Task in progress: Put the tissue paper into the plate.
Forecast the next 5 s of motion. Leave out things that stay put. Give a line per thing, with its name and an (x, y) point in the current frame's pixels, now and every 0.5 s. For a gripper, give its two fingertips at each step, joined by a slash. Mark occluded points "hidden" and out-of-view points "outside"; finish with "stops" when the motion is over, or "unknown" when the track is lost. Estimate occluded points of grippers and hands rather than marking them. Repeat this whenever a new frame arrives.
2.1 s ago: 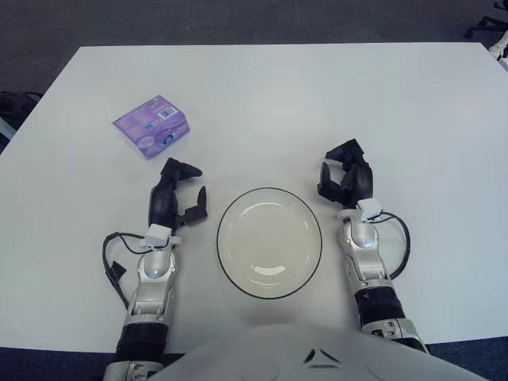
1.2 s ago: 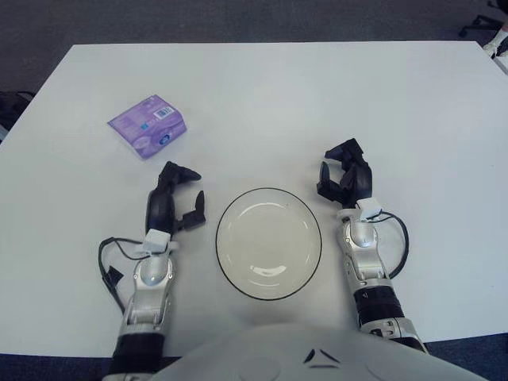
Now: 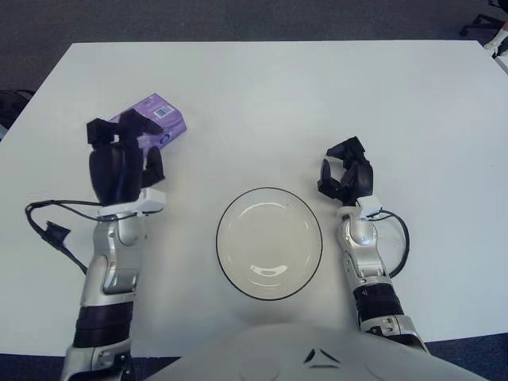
left gripper: (155, 148)/(162, 131) (153, 118)/(141, 87) (163, 107)/(134, 53) (171, 112)/(144, 58) (175, 116)/(158, 74) (179, 119)/(170, 88) (181, 121)/(180, 96) (181, 126)/(182, 99) (187, 141)/(186, 103) (188, 155)/(186, 104) (190, 153)/(182, 100)

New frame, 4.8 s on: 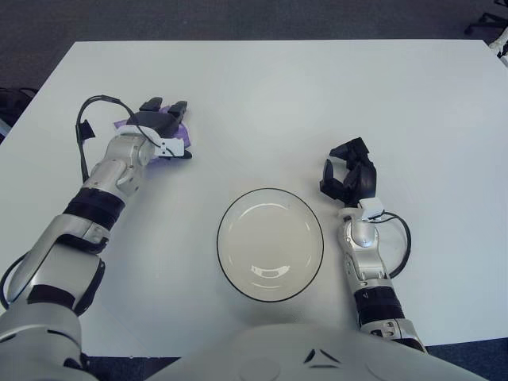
purple tissue pack: (156, 134) (152, 132) (145, 131) (139, 131) (136, 131) (133, 133) (129, 139) (125, 132) (144, 129) (165, 127) (200, 136)
left gripper: (190, 156)/(185, 103) (190, 150)/(178, 96) (182, 143)/(171, 102) (174, 138)/(168, 111) (170, 139)/(168, 118) (168, 142)/(168, 122) (163, 145)/(165, 126) (161, 133)/(160, 114) (180, 139)/(181, 119) (201, 145)/(204, 126) (227, 162)/(232, 145)

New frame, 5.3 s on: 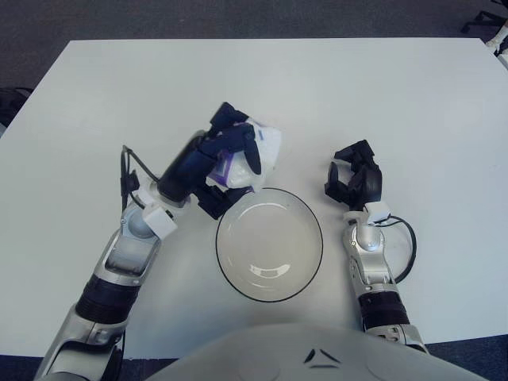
purple tissue pack: (240, 155) (259, 185) (276, 197) (280, 205) (289, 214) (291, 216) (292, 217) (285, 227) (277, 243) (277, 262) (279, 271)
left gripper: (251, 188)/(258, 173) (257, 215)/(275, 206) (275, 231)/(294, 222) (277, 240)/(296, 230) (288, 249)/(307, 223) (291, 252)/(312, 219) (291, 252)/(313, 218) (278, 253)/(326, 205) (258, 255)/(332, 190) (238, 255)/(317, 188) (235, 252)/(309, 187)

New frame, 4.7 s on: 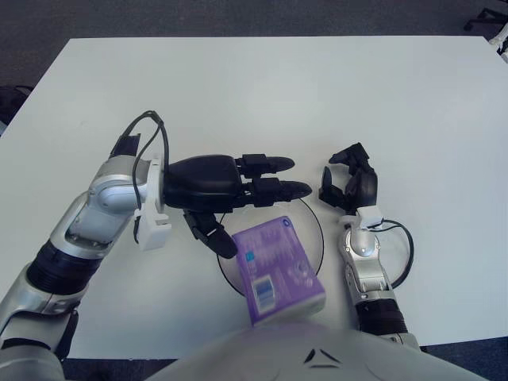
left gripper: (233, 254)/(310, 190) (235, 246)/(304, 182) (225, 190)/(263, 145) (216, 133)/(221, 108) (197, 136)/(195, 124) (187, 152)/(184, 144) (191, 168)/(188, 161) (193, 174)/(191, 167) (197, 180)/(195, 172) (202, 186)/(201, 177) (205, 188)/(204, 179)

